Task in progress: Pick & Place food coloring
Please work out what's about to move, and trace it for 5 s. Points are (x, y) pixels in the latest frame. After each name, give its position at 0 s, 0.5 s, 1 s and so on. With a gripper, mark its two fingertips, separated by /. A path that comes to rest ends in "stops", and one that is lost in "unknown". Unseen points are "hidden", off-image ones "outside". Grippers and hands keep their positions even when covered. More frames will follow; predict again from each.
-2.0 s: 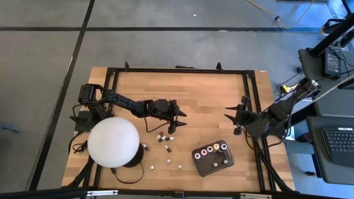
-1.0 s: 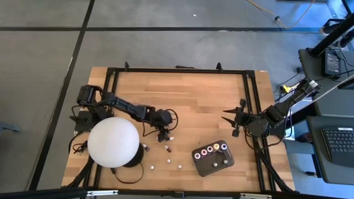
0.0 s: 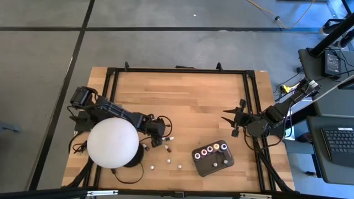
red food coloring bottle: hidden hidden hidden (191, 134) (197, 139) (200, 144) (201, 146) stops
robot's left gripper: (159, 129)/(161, 136) (159, 131)/(159, 134) (172, 125)/(172, 128) (193, 134)/(192, 137) (199, 137)/(198, 141) (201, 145)/(200, 148) stops
robot's right gripper: (221, 117)/(223, 111) (221, 117)/(223, 111) (221, 117)/(223, 111) (221, 117)/(223, 111) (217, 122)/(218, 116) (208, 146)/(206, 140) (203, 140)/(203, 134) (204, 148)/(203, 142) (205, 147)/(203, 141) (200, 146)/(199, 139) (201, 149)/(200, 142)

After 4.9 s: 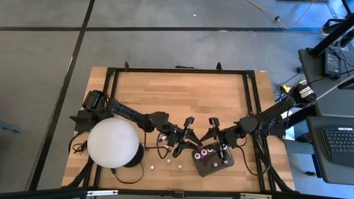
red food coloring bottle: (200, 148) (200, 146) (201, 145) (201, 144) (205, 138) (213, 142) hidden hidden hidden hidden (216, 162)
robot's left gripper: (202, 146)/(201, 149) (203, 143)/(202, 146) (204, 142)/(202, 146) (204, 142)/(202, 146) (203, 134)/(201, 141) (197, 124)/(196, 131) (195, 124)/(194, 130) stops
robot's right gripper: (201, 149)/(200, 142) (199, 147)/(198, 141) (198, 146)/(197, 142) (198, 144)/(197, 141) (202, 139)/(202, 136) (211, 143)/(211, 140) (224, 162)/(224, 160) (225, 164)/(225, 161) (227, 157)/(226, 154) (223, 154)/(221, 153) (222, 154)/(220, 153)

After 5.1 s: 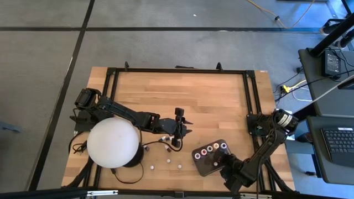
robot's left gripper: (193, 124)/(192, 130) (193, 123)/(192, 130) (192, 124)/(191, 131) (184, 122)/(184, 128) (185, 122)/(185, 128) (188, 127)/(188, 133) (183, 122)/(183, 127) (185, 121)/(185, 128) (180, 126)/(179, 135) (175, 131)/(176, 138) (172, 134)/(172, 140)
robot's right gripper: (222, 154)/(221, 153) (223, 153)/(219, 151) (223, 156)/(221, 151) (225, 136)/(225, 130) (230, 123)/(230, 117) (228, 124)/(228, 119) stops

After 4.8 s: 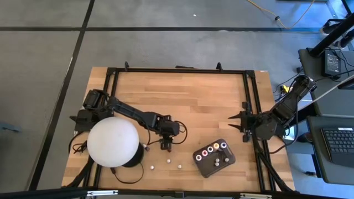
dark food coloring bottle: hidden hidden hidden hidden (201, 124) (201, 138) (201, 136) (202, 136) stops
robot's left gripper: (172, 132)/(172, 139) (170, 135)/(171, 141) (171, 136)/(171, 138) (192, 128)/(192, 130) (204, 124)/(203, 127) (204, 137)/(202, 140) (204, 136)/(203, 139) (204, 136)/(203, 139) (204, 136)/(203, 139) (204, 134)/(203, 137) (205, 132)/(203, 138)
robot's right gripper: (228, 124)/(228, 119) (227, 126)/(227, 120) (226, 124)/(227, 119) (225, 124)/(225, 119) (223, 133)/(222, 128) (212, 138)/(210, 133) (207, 141)/(204, 135) (204, 140)/(201, 135) (203, 138)/(201, 134) (203, 135)/(202, 133) (203, 134)/(202, 132)

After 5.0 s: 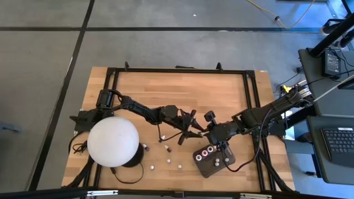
dark food coloring bottle: (202, 133) hidden hidden hidden hidden hidden hidden hidden (207, 161) stops
robot's left gripper: (205, 132)/(203, 138) (202, 132)/(198, 138) (201, 130)/(198, 136) (201, 130)/(197, 136) (200, 130)/(197, 136) (200, 131)/(197, 136) (200, 131)/(197, 136) (200, 131)/(197, 136) (201, 130)/(198, 135) (197, 143)/(193, 149) (196, 143)/(193, 149)
robot's right gripper: (203, 134)/(202, 132) (214, 137)/(213, 135) (220, 162)/(219, 159) (216, 166)/(217, 165) (212, 167)/(213, 165) (210, 167)/(211, 165) (210, 167)/(211, 165) (209, 168)/(212, 164) (218, 164)/(220, 160) (234, 138)/(235, 133) (237, 121)/(238, 118)

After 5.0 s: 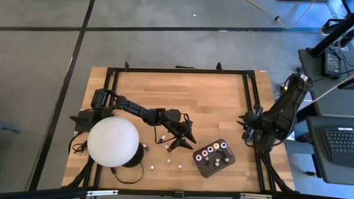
dark food coloring bottle: (161, 139) (161, 139) (161, 139) hidden hidden hidden hidden (205, 138) (205, 141) (204, 146) (202, 149)
robot's left gripper: (196, 143)/(193, 149) (177, 128)/(179, 133) (166, 131)/(169, 136) (161, 134)/(165, 140) (163, 136)/(166, 142) (161, 138)/(162, 141) (172, 135)/(173, 138) (205, 135)/(205, 138) (207, 141)/(206, 144) (206, 146)/(205, 149) (204, 149)/(203, 153)
robot's right gripper: (237, 121)/(238, 118) (235, 118)/(237, 114) (235, 119)/(237, 115) (235, 119)/(236, 115) (235, 119)/(236, 115) (235, 119)/(236, 115) (234, 119)/(235, 115) (226, 122)/(227, 118) (216, 144)/(215, 139) (207, 148)/(206, 143) (203, 152)/(201, 148)

